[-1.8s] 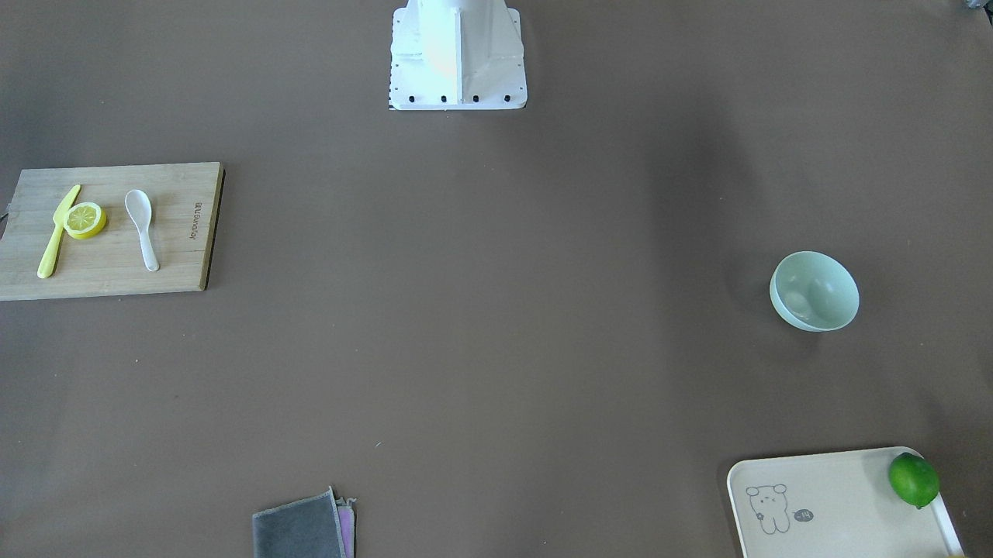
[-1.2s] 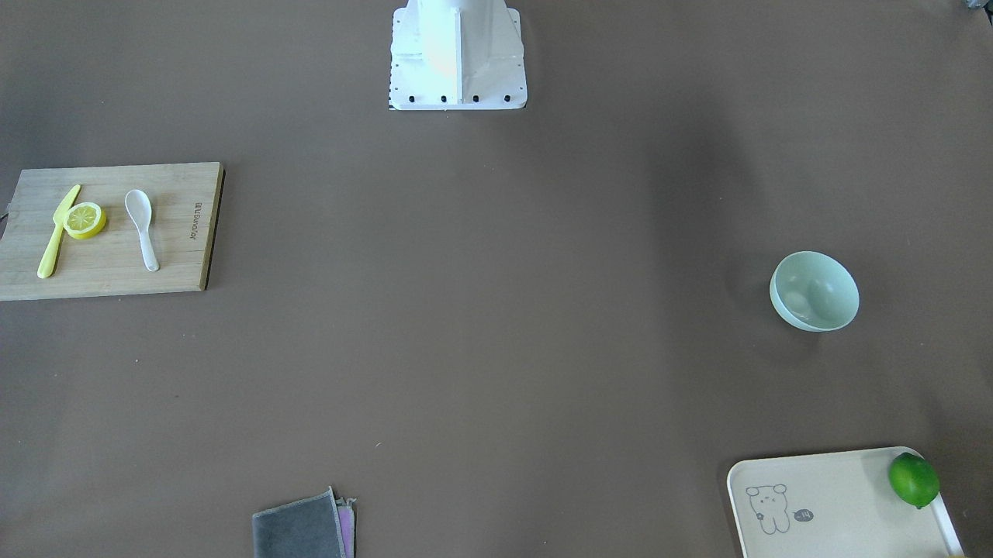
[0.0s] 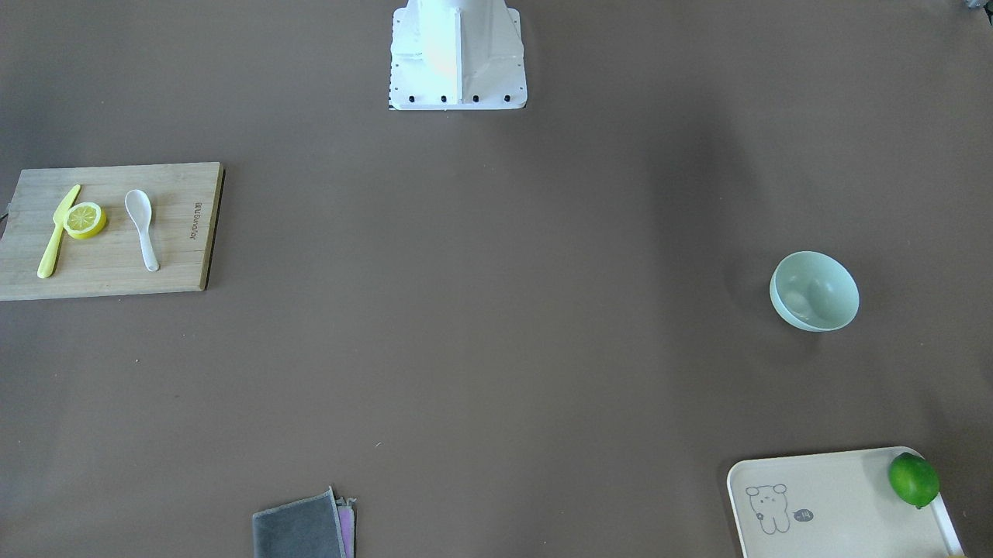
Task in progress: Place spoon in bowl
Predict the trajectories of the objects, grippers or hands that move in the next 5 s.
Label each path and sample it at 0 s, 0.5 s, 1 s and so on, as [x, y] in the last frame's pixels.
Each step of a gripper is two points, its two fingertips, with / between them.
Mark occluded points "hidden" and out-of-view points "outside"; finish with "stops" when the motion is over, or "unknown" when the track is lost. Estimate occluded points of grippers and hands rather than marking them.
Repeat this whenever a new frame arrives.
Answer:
pale green bowl: [815, 291] [815, 291] [815, 291] [815, 291] [815, 291] [815, 291] [814, 291] [811, 288] [796, 285] [726, 286] [635, 279]
robot's left gripper: outside outside outside outside outside/[956, 224] [940, 267]/[886, 256] [891, 287]/[841, 277] [868, 291]/[825, 282] [842, 289]/[837, 288] [791, 291]/[789, 291] [673, 278]/[671, 278]
robot's right gripper: outside outside outside outside outside outside outside outside [14, 255]/outside [27, 256]/outside [66, 260]/[2, 278]

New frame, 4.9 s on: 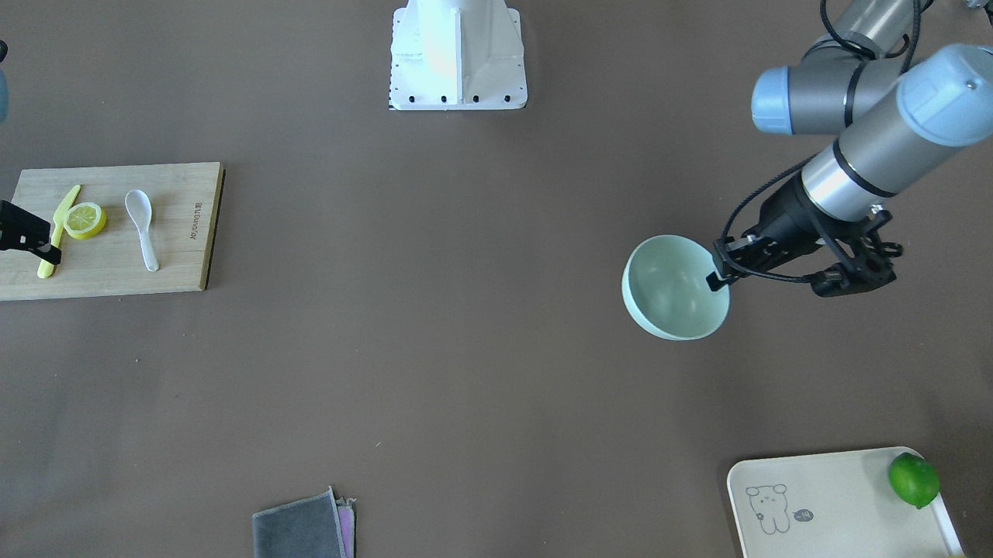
pale green bowl: [677, 287] [530, 261] [493, 255] [475, 252] stops
white spoon: [141, 225] [141, 225] [141, 225] [141, 225] [141, 225] [141, 225] [141, 225] [141, 225] [157, 225] [179, 226] [201, 226]
robot's left gripper: [720, 286]/[718, 287] [562, 258]/[560, 258] [525, 255]/[522, 255] [515, 248]/[513, 248] [518, 251]/[502, 251] [541, 240]/[487, 238] [562, 241]/[506, 236] [565, 243]/[509, 238] [569, 244]/[513, 239] [584, 249]/[527, 242] [692, 282]/[632, 267]
robot's right gripper: [54, 259]/outside [100, 259]/[37, 280] [138, 255]/[78, 278] [146, 252]/[87, 275] [147, 253]/[89, 276] [161, 254]/[103, 277] [163, 246]/[109, 266] [164, 240]/[119, 256] [158, 243]/[146, 248] [168, 238]/[158, 241] [222, 245]/[211, 248]

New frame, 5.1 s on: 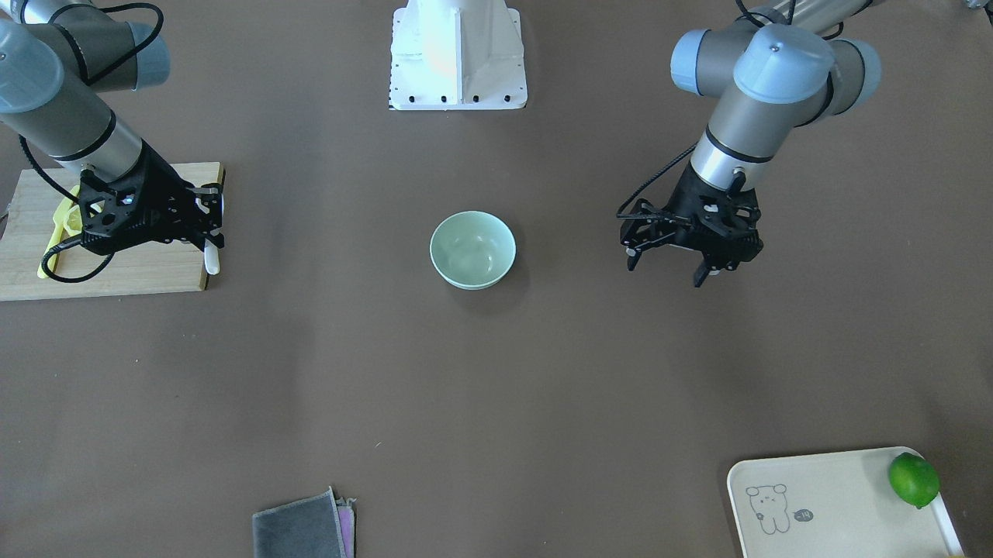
white spoon: [206, 226] [303, 243] [399, 259] [438, 255] [465, 247] [488, 242] [486, 250] [484, 259] stops
robot's left gripper: [721, 288]/[660, 273] [846, 290]/[784, 279] [920, 279]/[855, 274] [940, 282]/[875, 279] [935, 283]/[871, 279] [934, 282]/[871, 279] [933, 282]/[870, 278] [955, 271]/[890, 264] outside outside outside
robot's right gripper: [239, 249]/[228, 252] [321, 280]/[309, 283] [420, 287]/[409, 291] [462, 276]/[451, 280] [482, 277]/[471, 280] [504, 261]/[493, 264] [504, 280]/[455, 295] [359, 316]/[290, 338] [62, 298]/outside outside outside

